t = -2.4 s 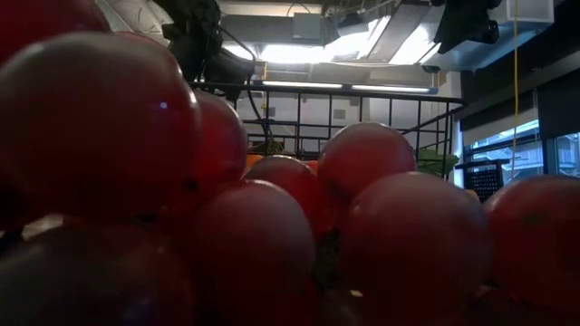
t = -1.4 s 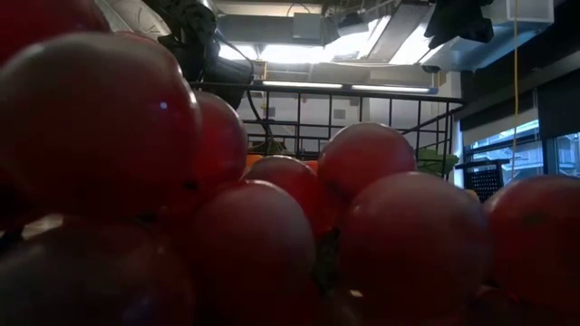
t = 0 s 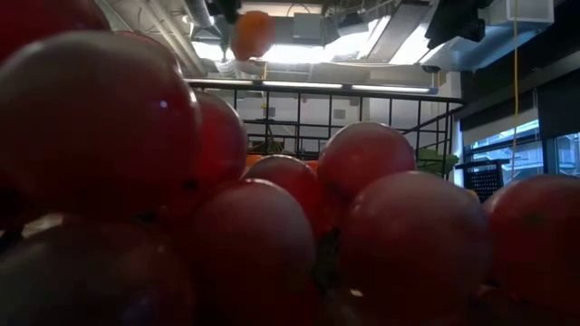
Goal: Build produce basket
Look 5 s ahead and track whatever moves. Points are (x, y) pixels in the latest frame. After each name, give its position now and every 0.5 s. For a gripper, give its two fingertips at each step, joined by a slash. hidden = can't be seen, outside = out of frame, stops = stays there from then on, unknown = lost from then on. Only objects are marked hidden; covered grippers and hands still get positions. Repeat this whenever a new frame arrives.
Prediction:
orange cluster with leaves: (251, 35) (254, 77) (246, 121) (237, 141) stops
robot's left gripper: (236, 23)/(236, 23) (244, 48)/(244, 48) (230, 105)/(230, 105) (229, 117)/(228, 114) (223, 100)/(223, 95) (246, 37)/(248, 34) outside outside stops
robot's right gripper: (426, 40)/(428, 47) (426, 39)/(428, 47) (428, 38)/(428, 45) (427, 38)/(427, 45) (438, 22)/(436, 30) outside outside outside outside outside outside

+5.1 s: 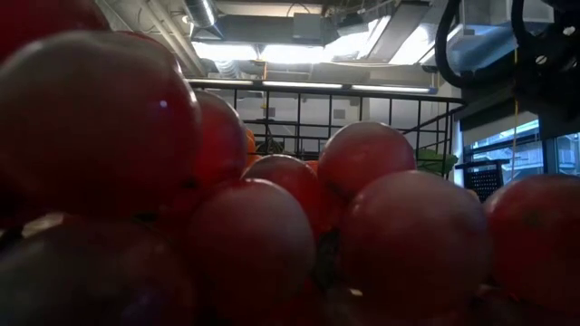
orange cluster with leaves: hidden hidden hidden (327, 57) (306, 101) (293, 137) (292, 143) stops
robot's right gripper: outside outside outside outside (321, 75)/(321, 75) (302, 116)/(301, 117) (307, 104)/(305, 113) (313, 44)/(310, 53) outside/(344, 5) outside outside

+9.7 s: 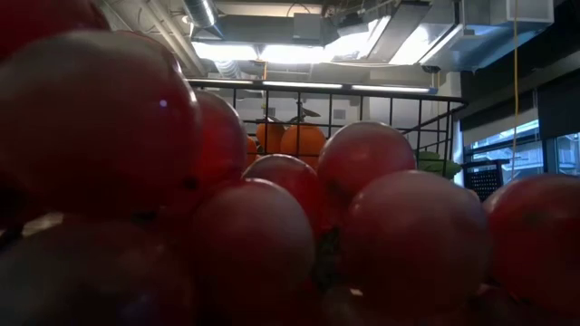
reddish sweet potato: hidden hidden (161, 22) (275, 32) (319, 79) (346, 125) (347, 139) (347, 139) hidden hidden hidden
robot's left gripper: outside (34, 39)/(34, 29) (163, 33)/(165, 25) (272, 42)/(271, 36) (325, 76)/(323, 73) (339, 138)/(338, 137) (337, 144)/(337, 144) (339, 144)/(338, 146) (337, 146)/(337, 148) (338, 144)/(339, 146) (333, 149)/(333, 151)

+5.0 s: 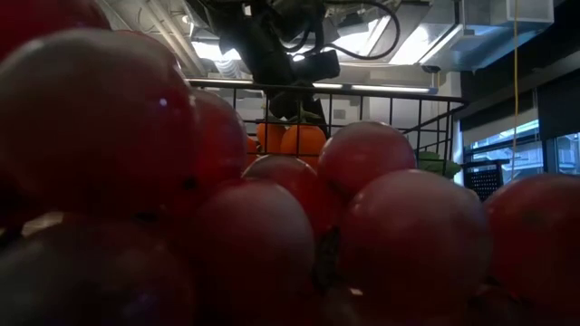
robot's left gripper: (333, 149)/(333, 151) (333, 149)/(335, 150) (335, 147)/(339, 147) (335, 112)/(337, 114) (307, 84)/(312, 77) (279, 58)/(287, 48) (250, 43)/(252, 36) (252, 48)/(252, 39) (249, 59)/(250, 50) (241, 69)/(243, 65) (241, 69)/(243, 66)
robot's right gripper: outside outside outside outside outside outside (399, 56)/(407, 58) (412, 119)/(421, 119) (413, 127)/(421, 127) stops

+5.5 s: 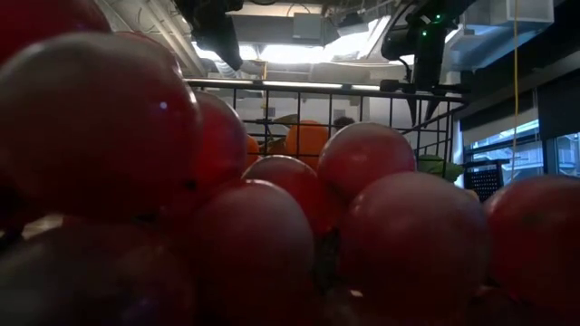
robot's right gripper: (414, 127)/(422, 128) (423, 128)/(432, 129) (418, 129)/(446, 128) (424, 129)/(454, 125) (426, 151)/(456, 144) (446, 167)/(477, 158) (441, 184)/(472, 179) (446, 203)/(478, 199) (444, 203)/(476, 201) stops

